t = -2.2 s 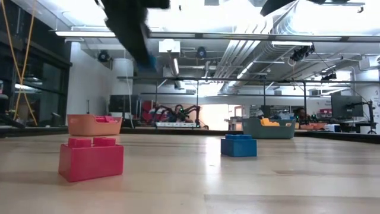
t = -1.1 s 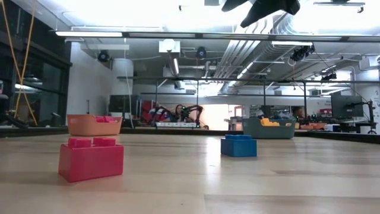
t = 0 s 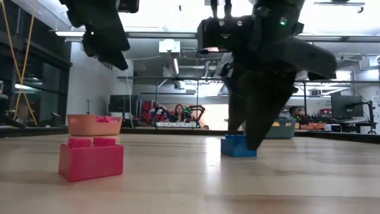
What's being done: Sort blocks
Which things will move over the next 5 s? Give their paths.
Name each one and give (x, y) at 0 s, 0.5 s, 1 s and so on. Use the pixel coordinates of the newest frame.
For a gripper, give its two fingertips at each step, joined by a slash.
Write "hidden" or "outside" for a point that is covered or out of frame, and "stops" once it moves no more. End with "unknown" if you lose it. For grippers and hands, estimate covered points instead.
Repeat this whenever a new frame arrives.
blue block: (239, 146) (239, 146) (237, 119) (147, 44) (215, 42) (229, 11) (236, 0) hidden (37, 40) hidden hidden
robot's left gripper: (125, 68)/(126, 51) (122, 64)/(122, 48) (112, 32)/(110, 14) outside outside outside (112, 42)/(112, 42) (106, 4)/(106, 4) (112, 14)/(112, 14) (105, 16)/(105, 16) (120, 54)/(120, 54)
robot's right gripper: (239, 138)/(231, 132) (231, 153)/(221, 148) (222, 130)/(221, 130) (141, 48)/(141, 48) (206, 48)/(206, 48) (223, 17)/(223, 17) outside (46, 4)/(46, 4) (14, 15)/(34, 40) (104, 3)/(114, 19) (279, 66)/(279, 67)

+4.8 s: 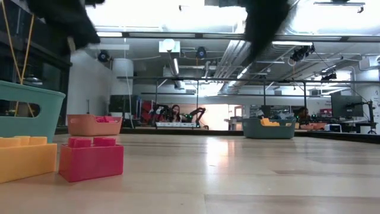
robot's left gripper: (99, 43)/(99, 43) (104, 113)/(104, 113) (4, 145)/(4, 145) outside outside outside outside outside (15, 85)/(15, 79) (31, 96)/(59, 85) (6, 139)/(45, 133)
robot's right gripper: (240, 64)/(240, 65) (285, 66)/(285, 66) (281, 65)/(281, 65) (280, 63)/(280, 63) (268, 41)/(268, 41) outside outside outside outside outside outside

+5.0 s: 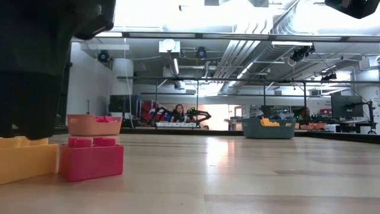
yellow block: (27, 159) (28, 160) (34, 127) (116, 109) (197, 92) (252, 85) (261, 97) (257, 121) stops
red block: (91, 159) (91, 159) (101, 159) stops
robot's left gripper: (6, 139)/(45, 133) outside/(35, 173) (36, 133)/(39, 134) (172, 12)/(176, 7) (241, 72)/(246, 69) (249, 75)/(253, 71) (260, 88)/(267, 83) (256, 80)/(265, 67) (249, 26)/(255, 0) outside outside

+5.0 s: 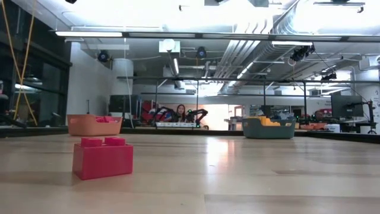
red block: (103, 158) (103, 158) (93, 135) (83, 111) (66, 68) (102, 58) (109, 79) (107, 102) (129, 123) (167, 132) (170, 132)
robot's left gripper: outside outside outside outside outside outside outside outside outside outside (145, 15)/(151, 2)
robot's right gripper: outside (94, 21)/(97, 42) (113, 131)/(99, 128) (103, 160)/(96, 151) (72, 72)/(73, 72) (102, 53)/(102, 53) (109, 81)/(109, 81) (111, 77)/(111, 77) (109, 65)/(115, 75) (133, 53)/(136, 62) (199, 49)/(206, 51)

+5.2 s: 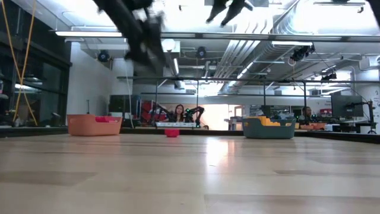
red block: (172, 133) (172, 133) (172, 133) (172, 133) (159, 121) (102, 95) (92, 105) (100, 121) stops
robot's left gripper: (156, 68)/(164, 61) (171, 115)/(182, 112) (165, 135)/(176, 136) (168, 135)/(177, 136) (161, 124)/(164, 125) (104, 97)/(108, 97) (90, 100)/(101, 101) (138, 41)/(142, 24) (112, 18)/outside (105, 41)/(97, 17) (105, 48)/(98, 24)
robot's right gripper: (211, 25)/(219, 28) (220, 8)/(227, 12) (220, 8)/(227, 12) (218, 5)/(226, 11) (217, 1)/(224, 7) (218, 3)/(225, 8) (215, 0)/(223, 6) (233, 6)/(238, 11) outside (287, 14)/(295, 24) (252, 42)/(251, 44)

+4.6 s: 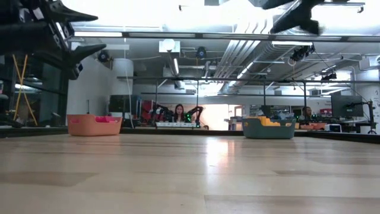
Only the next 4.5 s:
robot's left gripper: (105, 45)/(98, 20) (105, 48)/(98, 24) (105, 48)/(98, 24) (99, 40)/(90, 16) (97, 61)/(92, 37) stops
robot's right gripper: (270, 19)/(275, 31) (259, 42)/(259, 42) (274, 56)/(274, 57) (292, 85)/(292, 86) (296, 50)/(295, 51) stops

